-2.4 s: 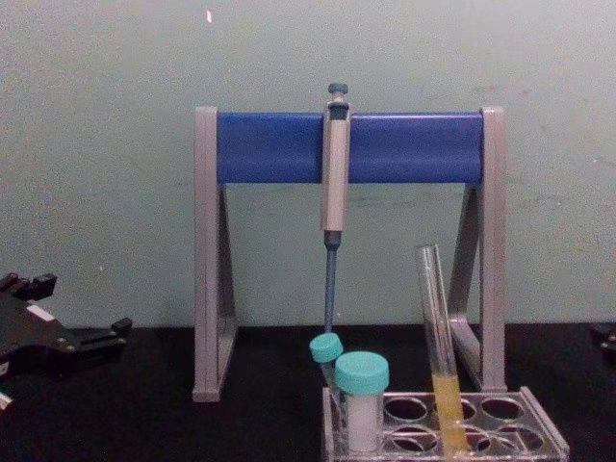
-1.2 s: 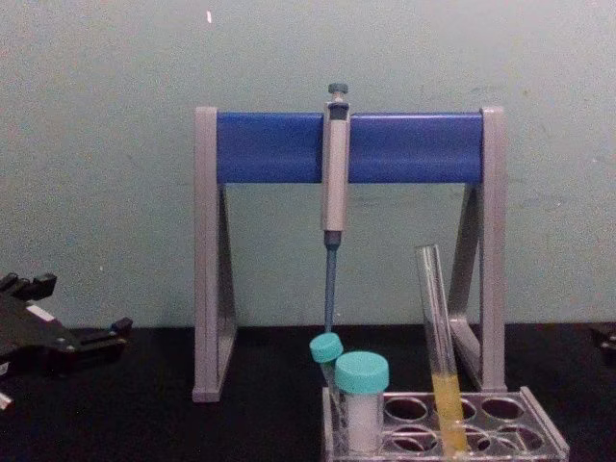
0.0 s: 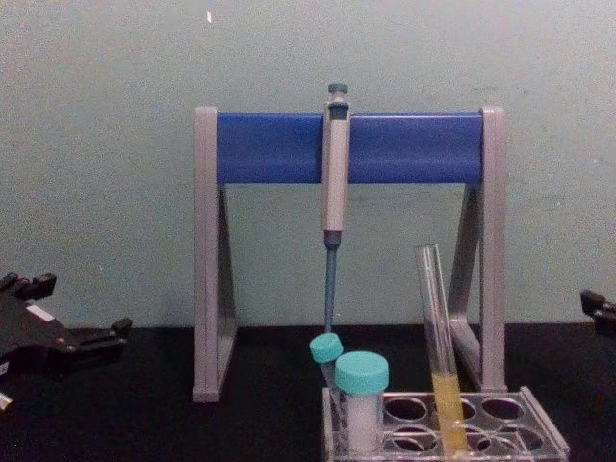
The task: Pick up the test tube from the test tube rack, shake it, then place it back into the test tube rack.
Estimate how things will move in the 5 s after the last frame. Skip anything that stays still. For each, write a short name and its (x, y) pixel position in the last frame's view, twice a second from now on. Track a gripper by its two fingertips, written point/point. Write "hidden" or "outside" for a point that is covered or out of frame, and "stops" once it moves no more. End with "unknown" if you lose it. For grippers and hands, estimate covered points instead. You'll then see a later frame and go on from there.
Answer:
robot's right gripper: (590, 299)/outside (539, 261)/(609, 214) (473, 266)/(536, 220) (425, 279)/(484, 240) (409, 302)/(468, 272) (397, 309)/(456, 281) (396, 310)/(456, 279) (397, 310)/(456, 279) (400, 307)/(451, 280) (415, 300)/(438, 287) (421, 297)/(436, 290)

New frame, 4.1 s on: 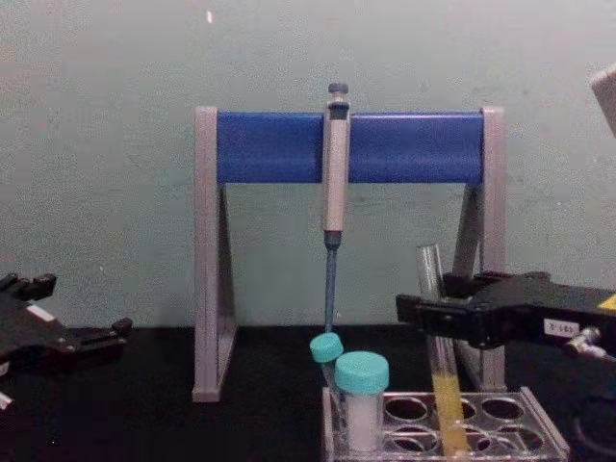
glass test tube with yellow liquid: (442, 356) (444, 356) (446, 355) (444, 349) (448, 317) (454, 278) (447, 264) (467, 263) (518, 276) (491, 235) (453, 231)
robot's right gripper: (402, 306)/(448, 282) (419, 298)/(436, 289) (421, 297)/(436, 290) (420, 292)/(434, 284) (425, 256)/(439, 249) (447, 194)/(462, 189) (449, 182)/(464, 177) (431, 190)/(444, 184) (493, 211)/(507, 201) (479, 170)/(495, 162) (429, 156)/(443, 152)

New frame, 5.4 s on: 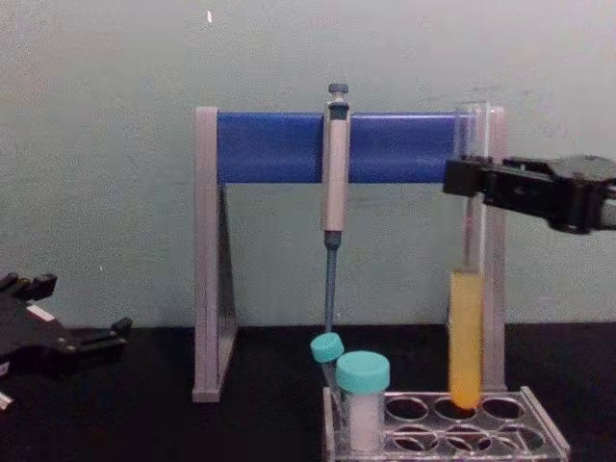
glass test tube with yellow liquid: (469, 255) (542, 257) (478, 233) (458, 229) (513, 241) (540, 235) (498, 237) (468, 236) (482, 227) (480, 228) (462, 250)
robot's right gripper: (449, 172)/(459, 167) (515, 184)/(526, 177) (465, 149)/(479, 144) (416, 145)/(428, 139) (501, 179)/(509, 170) (509, 149)/(523, 141) (428, 139)/(442, 134) (465, 163)/(473, 158) (521, 157)/(533, 150) (459, 155)/(472, 151) (447, 177)/(460, 172)

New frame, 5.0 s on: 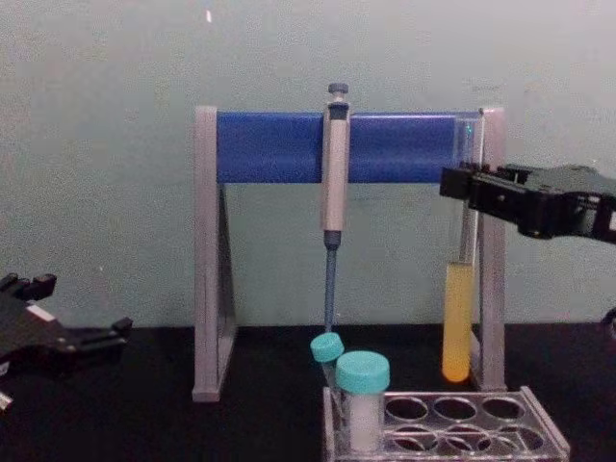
glass test tube with yellow liquid: (462, 250) (459, 275) (454, 295) (448, 321) (443, 340) (443, 349) (444, 354) stops
robot's right gripper: (447, 177)/(460, 172) (443, 204)/(455, 199) (437, 226)/(450, 220) (427, 257)/(439, 251) (423, 276)/(435, 269) (420, 289)/(432, 282) (420, 296)/(432, 289) (420, 297)/(432, 290) (412, 299)/(435, 285) (400, 307)/(447, 279) (399, 308)/(449, 278)

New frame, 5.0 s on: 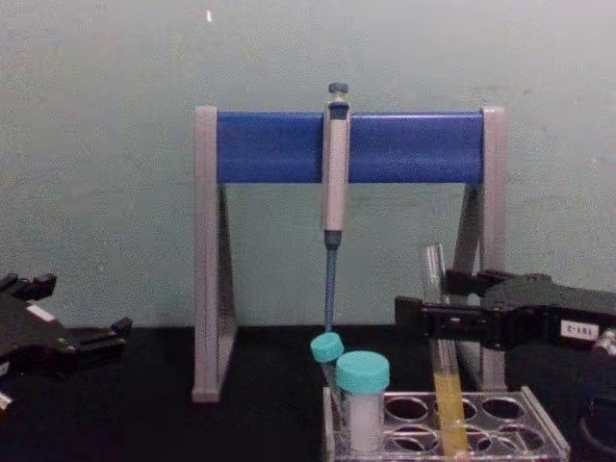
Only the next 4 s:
robot's right gripper: (399, 308)/(449, 278) (422, 247)/(478, 223) (515, 214)/(582, 201) (547, 304)/outside (547, 321)/outside stops

